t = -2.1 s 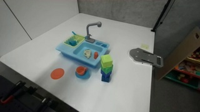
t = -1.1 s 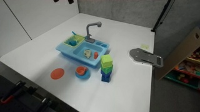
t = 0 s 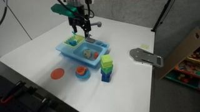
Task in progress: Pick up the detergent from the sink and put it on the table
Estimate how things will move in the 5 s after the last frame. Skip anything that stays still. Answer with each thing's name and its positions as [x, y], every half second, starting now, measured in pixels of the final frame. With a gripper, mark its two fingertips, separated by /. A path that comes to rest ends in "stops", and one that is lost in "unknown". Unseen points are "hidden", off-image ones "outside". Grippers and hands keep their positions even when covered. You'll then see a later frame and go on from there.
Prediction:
cream toy detergent bottle: [87, 54] [87, 54] [87, 54] [87, 54] [87, 54] [87, 54] [87, 54] [87, 52] [84, 47] [78, 46] [78, 49]
gripper: [86, 37]/[76, 33] [87, 39]/[77, 35] [88, 45]/[78, 41] [89, 50]/[80, 47] [91, 52]/[82, 49] [91, 54]/[83, 51] [91, 56]/[83, 53] [90, 55]/[85, 53] [88, 50]/[82, 48] [82, 49]/[76, 47] [73, 53]/[66, 51]

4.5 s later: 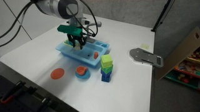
cream toy detergent bottle: [77, 46] [78, 49] [79, 52] [80, 54] stops
gripper: [81, 49]/[75, 47] [73, 54]/[65, 52] [67, 54]/[60, 52] [71, 49]/[60, 47] [79, 46]/[68, 43] [81, 49]/[71, 46] [83, 52]/[73, 49] [83, 54]/[74, 51] [82, 54]/[76, 51] [82, 54]/[75, 52] [81, 55]/[75, 53]

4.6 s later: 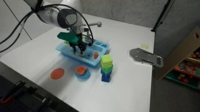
cream toy detergent bottle: [80, 54] [80, 54] [80, 54] [80, 54] [80, 54] [80, 54] [80, 51] [80, 46] [77, 43] [70, 44] [63, 50]
gripper: [82, 54]/[75, 52] [81, 55]/[75, 53] [80, 55]/[74, 53] [80, 56]/[74, 53] [80, 56]/[74, 54] [78, 55]/[76, 54] [79, 53]/[77, 52] [79, 47]/[77, 47] [75, 42]/[73, 41] [67, 44]/[64, 43] [59, 50]/[56, 49]

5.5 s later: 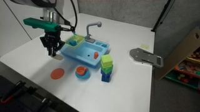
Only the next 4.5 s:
cream toy detergent bottle: [57, 57] [58, 64] [63, 69] [65, 71] [66, 72] [67, 71] [67, 69] [66, 65] stops
gripper: [54, 57]/[51, 56] [55, 64]/[52, 63] [60, 69]/[58, 68] [64, 70]/[61, 69] [65, 71]/[63, 69] [66, 70]/[63, 69] [68, 70]/[62, 67] [73, 66]/[62, 61] [77, 54]/[65, 51] [78, 41]/[66, 38]

